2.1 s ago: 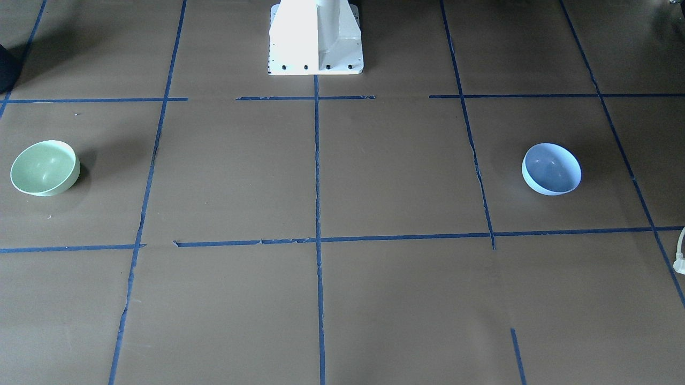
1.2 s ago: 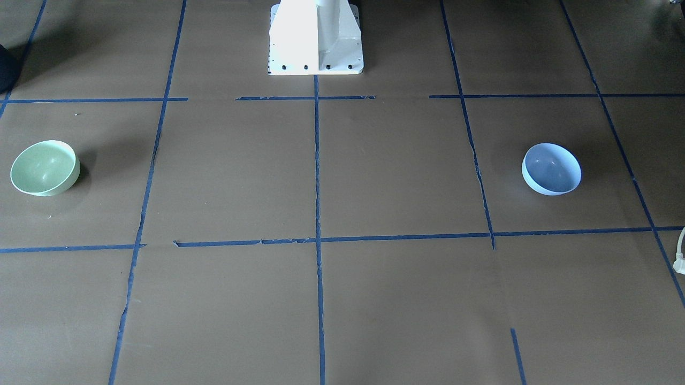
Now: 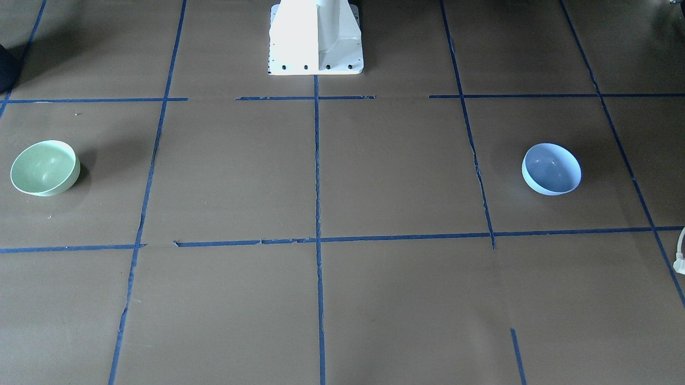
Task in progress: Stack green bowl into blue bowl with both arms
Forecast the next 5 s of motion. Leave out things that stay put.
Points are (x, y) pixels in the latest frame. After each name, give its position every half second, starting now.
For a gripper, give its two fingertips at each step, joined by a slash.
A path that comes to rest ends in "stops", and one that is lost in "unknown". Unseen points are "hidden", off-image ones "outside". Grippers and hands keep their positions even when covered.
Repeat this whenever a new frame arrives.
blue bowl: (551, 170) (551, 170) (551, 170) (548, 167) (543, 164) (518, 164) (444, 175) (372, 173) (318, 167) stops
robot's left gripper: outside (679, 133)/(645, 132) (613, 149)/(583, 150) (591, 167)/(563, 171) (570, 169)/(555, 170) (548, 161)/(546, 161) (493, 174)/(491, 174) (368, 173)/(366, 174) (338, 164)/(336, 164) (352, 164)/(330, 168) (387, 162)/(355, 169)

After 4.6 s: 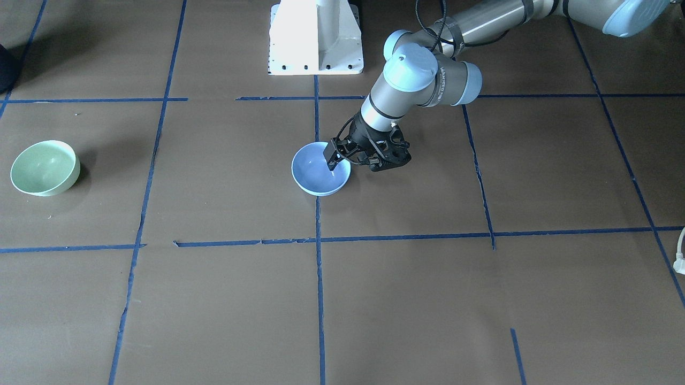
green bowl: (45, 168) (45, 168) (45, 168) (45, 168) (45, 168) (46, 167) (48, 162) (99, 160) (241, 161) (301, 155) (316, 151)
robot's left gripper: (356, 163)/(331, 168) (395, 161)/(364, 168) (454, 137)/(418, 140) (485, 126)/(447, 129) (489, 127)/(451, 129) (492, 128)/(454, 130) (503, 131)/(465, 135) (511, 136)/(473, 141) (522, 138)/(484, 143) (530, 141)/(492, 146) (531, 142)/(493, 147)
robot's right gripper: outside outside outside (25, 161)/outside (37, 170)/(4, 170) (34, 172)/(19, 172) (34, 165)/(32, 166) (85, 178)/(84, 178) (229, 177)/(227, 177) (289, 160)/(287, 160) (296, 155)/(295, 156)

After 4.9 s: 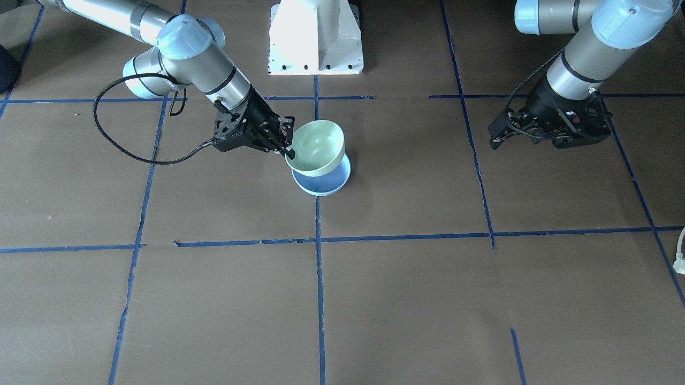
green bowl: (316, 149) (318, 156) (321, 164) stops
robot's left gripper: (530, 141)/(493, 146) (531, 142)/(493, 148) (532, 143)/(495, 149) (546, 153)/(508, 161) (577, 166)/(537, 177) (635, 161)/(592, 168) outside/(654, 135) outside/(683, 130) outside outside outside
robot's right gripper: (295, 156)/(293, 157) (303, 154)/(290, 158) (297, 159)/(263, 168) (220, 185)/(180, 191) (85, 184)/(37, 195) outside outside outside outside outside outside

